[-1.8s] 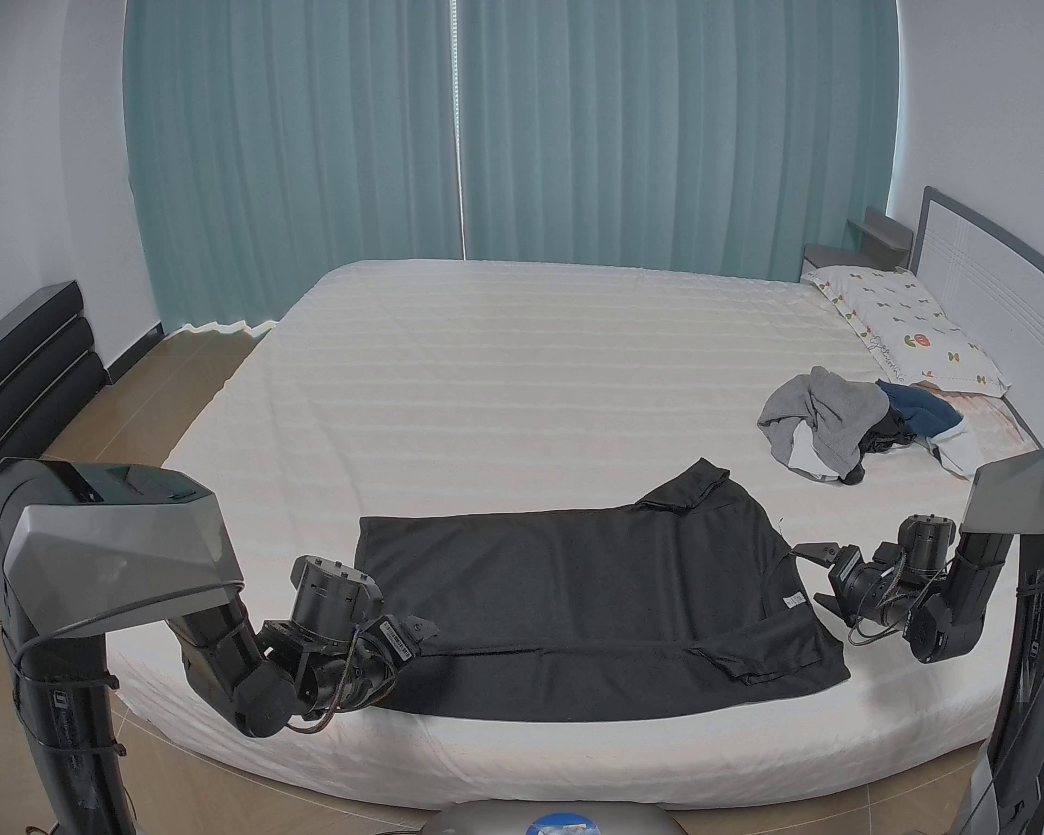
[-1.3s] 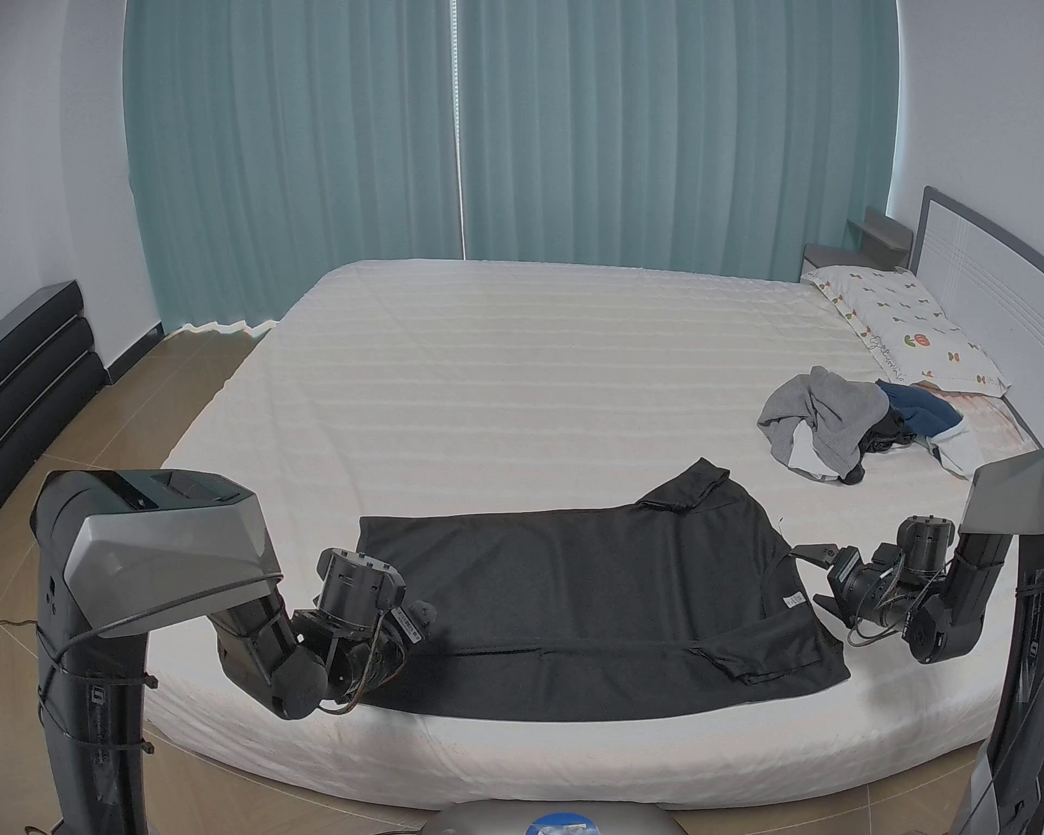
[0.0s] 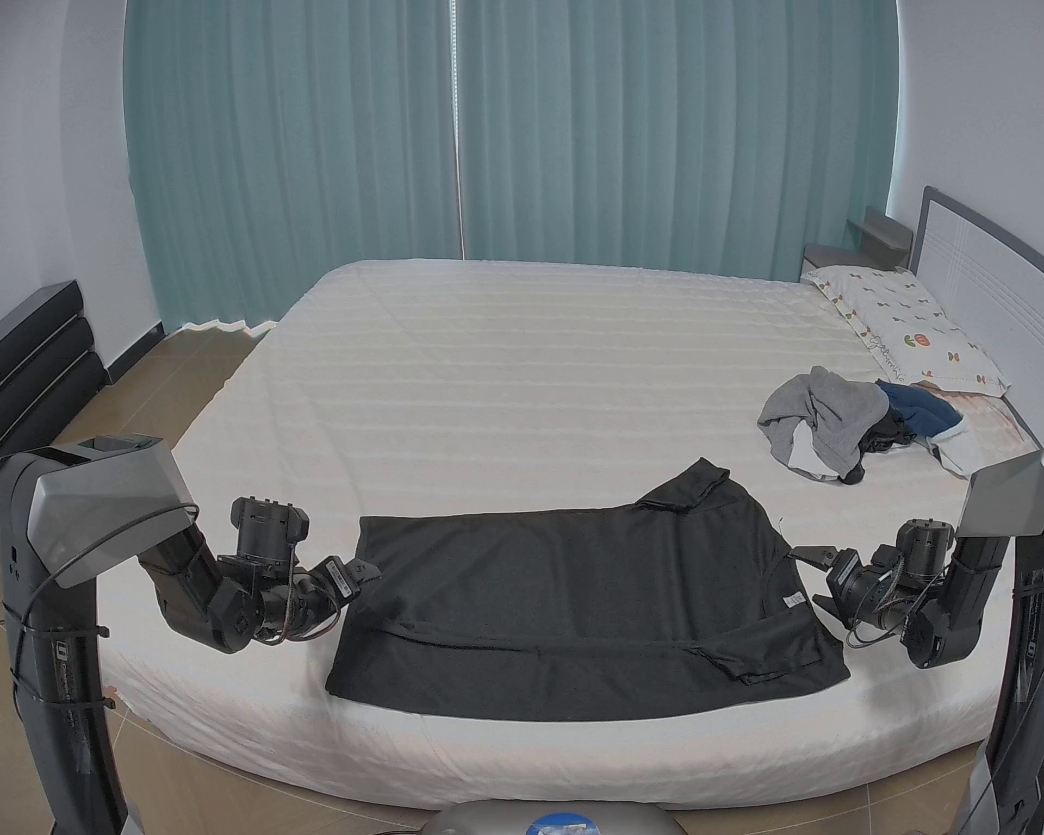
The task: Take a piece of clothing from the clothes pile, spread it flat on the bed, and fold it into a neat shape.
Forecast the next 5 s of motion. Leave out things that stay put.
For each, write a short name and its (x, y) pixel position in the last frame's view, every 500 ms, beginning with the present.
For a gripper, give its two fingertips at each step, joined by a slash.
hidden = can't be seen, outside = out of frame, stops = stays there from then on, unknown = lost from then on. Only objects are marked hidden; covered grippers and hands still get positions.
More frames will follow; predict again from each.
robot's left gripper: (323, 613)/(376, 575) (344, 622)/(400, 590) (347, 622)/(404, 591) (361, 612)/(364, 611) (350, 620)/(353, 619) (348, 624)/(351, 622) (348, 626)/(351, 624) (346, 629)/(349, 627) (346, 630)/(350, 629) (337, 636)/(354, 628) (322, 646)/(377, 608)
robot's right gripper: (797, 546)/(818, 590) (797, 549)/(818, 592) (796, 550)/(818, 593) (797, 547)/(819, 589) (792, 559)/(819, 593) (782, 575)/(812, 604) (793, 599)/(796, 602) (804, 583)/(806, 584) (808, 573)/(809, 575) (796, 575)/(805, 583) (783, 555)/(812, 594)

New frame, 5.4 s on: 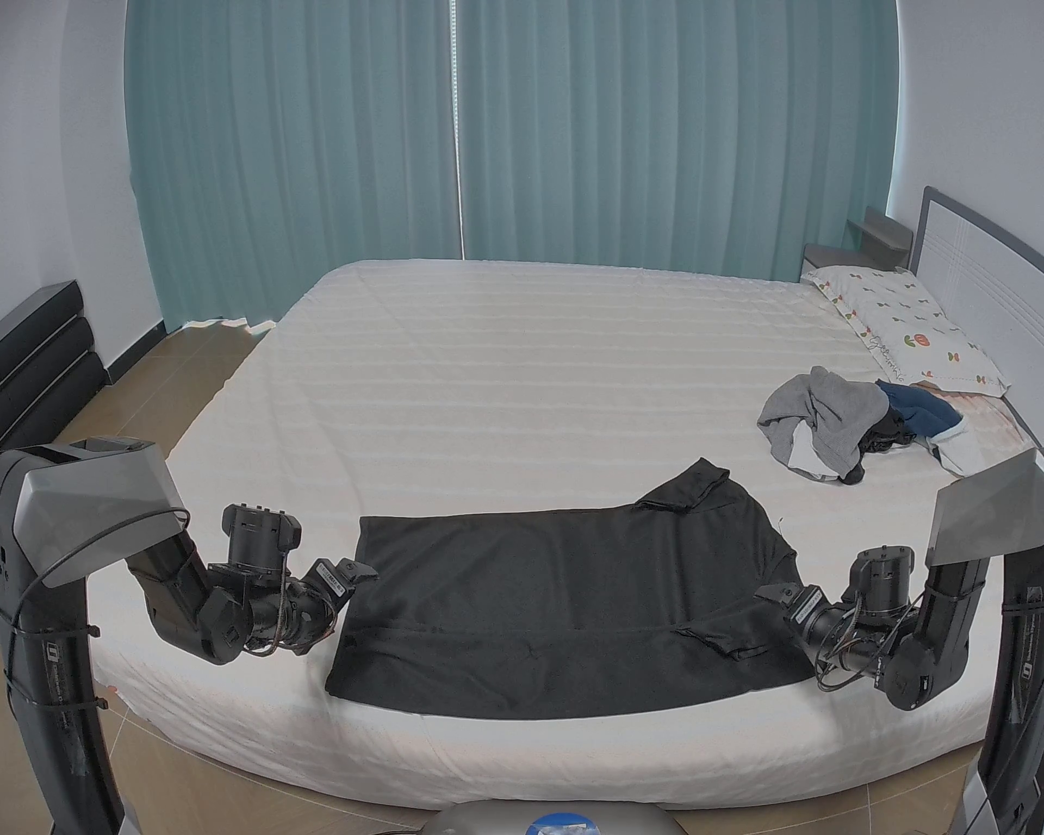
black T-shirt: (595, 603) (595, 603) (595, 603) (595, 603) (595, 603) (595, 603) (595, 603) (595, 603) (595, 603) (588, 604) (574, 617)
robot's left gripper: (332, 628)/(374, 576) (328, 623)/(369, 570) (328, 623)/(370, 570) (328, 623)/(370, 571) (328, 623)/(370, 571) (329, 623)/(370, 571) (329, 623)/(371, 570) (327, 618)/(369, 566) (323, 602)/(364, 549) (339, 607)/(379, 552) (328, 598)/(365, 541)
robot's right gripper: (763, 586)/(795, 634) (749, 599)/(784, 645) (759, 612)/(773, 630) (773, 621)/(775, 624) (778, 641)/(780, 644) (763, 651)/(792, 678) (779, 595)/(818, 637) (749, 599)/(790, 635) (775, 556)/(805, 603) (789, 547)/(807, 601) (787, 554)/(804, 609)

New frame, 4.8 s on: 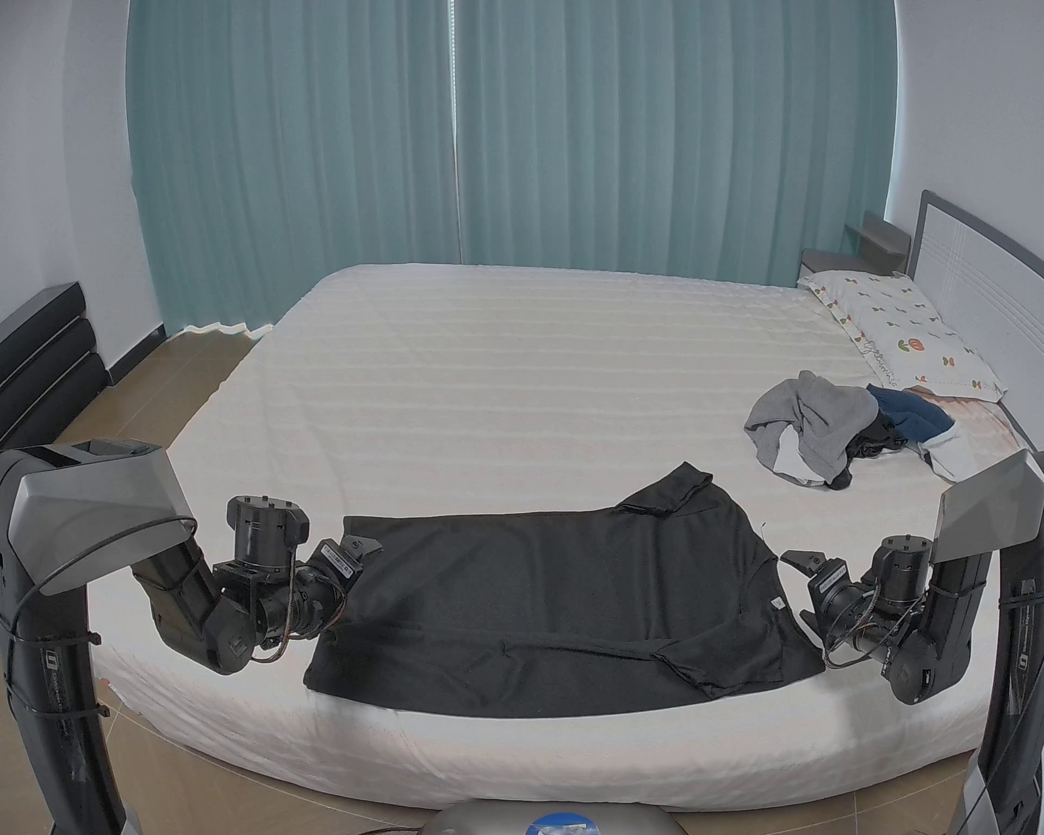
black T-shirt: (574, 605) (573, 634) (566, 656) (566, 657) (566, 657) (566, 656) (566, 656) (565, 656) (564, 656) (566, 654) (566, 639)
robot's left gripper: (335, 603)/(375, 547) (328, 593)/(365, 536) (317, 585)/(354, 529) (306, 559)/(355, 518) (322, 563)/(374, 535) (332, 551)/(340, 546) (331, 544)/(334, 541) (329, 542)/(331, 539) (326, 543)/(328, 540) (323, 540)/(326, 538) (307, 526)/(309, 523)
robot's right gripper: (789, 551)/(805, 606) (786, 556)/(803, 611) (786, 557)/(803, 612) (785, 559)/(803, 614) (781, 563)/(801, 617) (782, 561)/(801, 614) (763, 535)/(794, 576) (718, 502)/(759, 528) (710, 511)/(742, 531) (743, 517)/(745, 518) (763, 480)/(764, 482)

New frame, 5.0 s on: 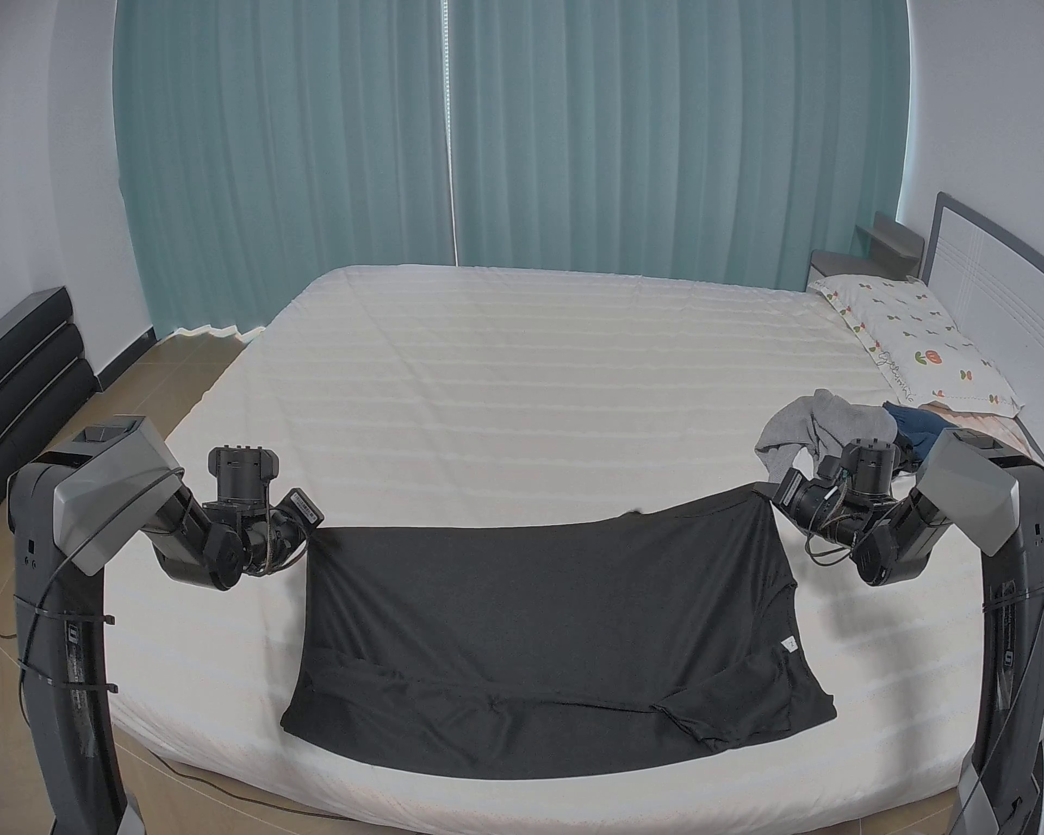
black T-shirt: (566, 639) (564, 641) (566, 641) (567, 647) (566, 661) (565, 676) (564, 684) stops
robot's left gripper: (307, 526)/(309, 523) (301, 526)/(303, 524) (305, 526)/(308, 524) (308, 534)/(311, 533) (301, 555)/(304, 554) (292, 605)/(295, 604) (294, 646)/(298, 646) (263, 653)/(327, 649) (272, 613)/(328, 586) (298, 611)/(347, 572) (315, 603)/(318, 601)
robot's right gripper: (763, 480)/(764, 482) (764, 495)/(766, 497) (771, 486)/(773, 488) (773, 498)/(775, 499) (780, 531)/(781, 533) (797, 593)/(799, 594) (797, 647)/(799, 647) (788, 623)/(822, 634) (784, 565)/(815, 596) (771, 561)/(800, 599) (776, 571)/(806, 609)

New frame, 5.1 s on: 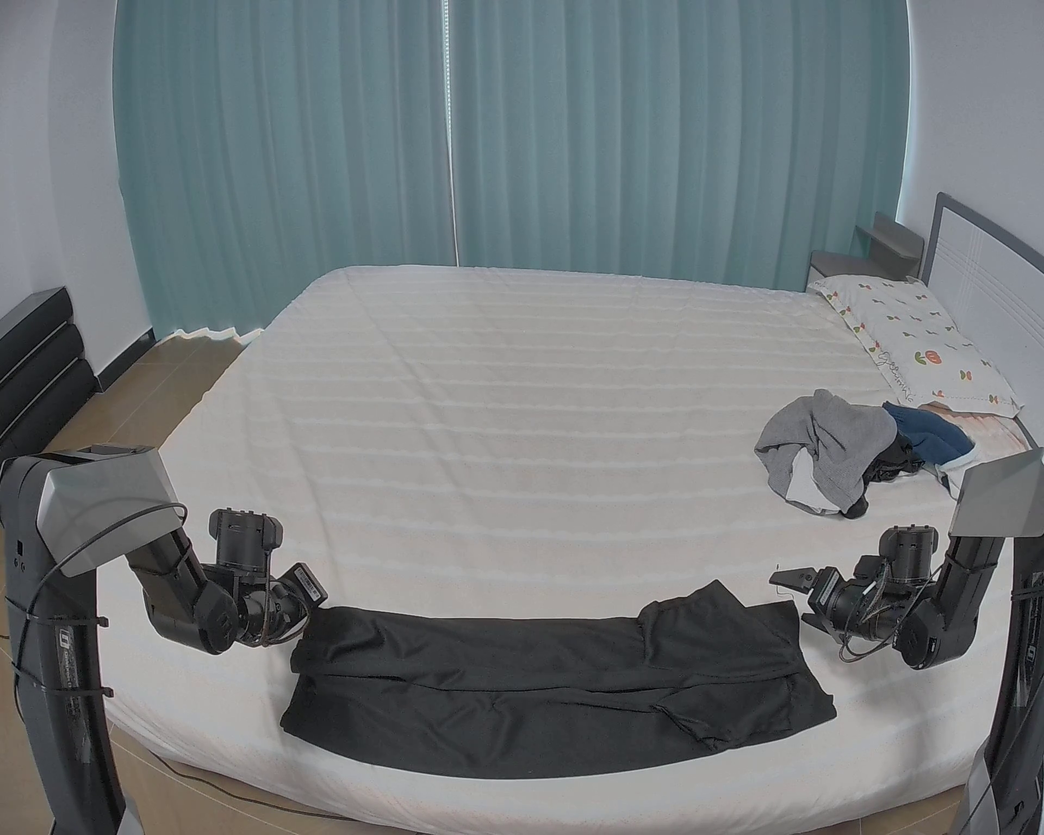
robot's left gripper: (310, 602)/(312, 599) (291, 590)/(293, 587) (290, 613)/(330, 570) (306, 615)/(353, 577) (312, 605)/(315, 603) (298, 592)/(300, 589) (293, 583)/(295, 581) (294, 585)/(297, 583) (294, 585)/(296, 582) (302, 598)/(305, 595) (337, 631)/(340, 629)
robot's right gripper: (776, 572)/(806, 609) (779, 572)/(809, 610) (779, 574)/(809, 612) (779, 573)/(809, 611) (779, 574)/(809, 612) (781, 572)/(811, 610) (782, 567)/(812, 605) (772, 570)/(797, 597) (795, 576)/(797, 577) (784, 559)/(811, 595) (781, 564)/(810, 603)

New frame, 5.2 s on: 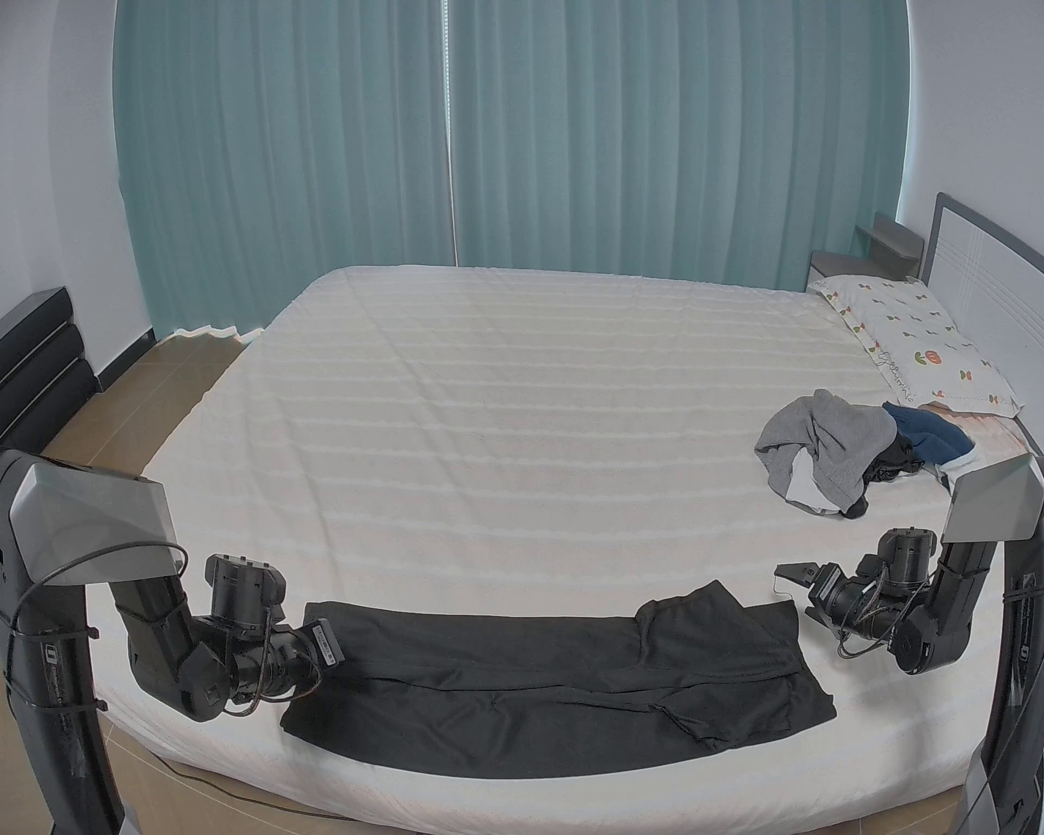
robot's left gripper: (334, 651)/(337, 649) (325, 686)/(329, 686) (305, 649)/(310, 648) (289, 628)/(343, 596) (300, 616)/(352, 584) (311, 606)/(314, 604) (300, 598)/(303, 596) (300, 598)/(303, 595) (300, 601)/(303, 598) (280, 621)/(324, 582) (280, 619)/(323, 577)
robot's right gripper: (781, 564)/(810, 603) (781, 564)/(810, 603) (781, 564)/(810, 603) (781, 564)/(809, 603) (781, 564)/(809, 603) (780, 563)/(809, 602) (769, 564)/(799, 602) (765, 575)/(788, 597) (784, 578)/(786, 580) (776, 547)/(808, 582) (727, 587)/(770, 606)

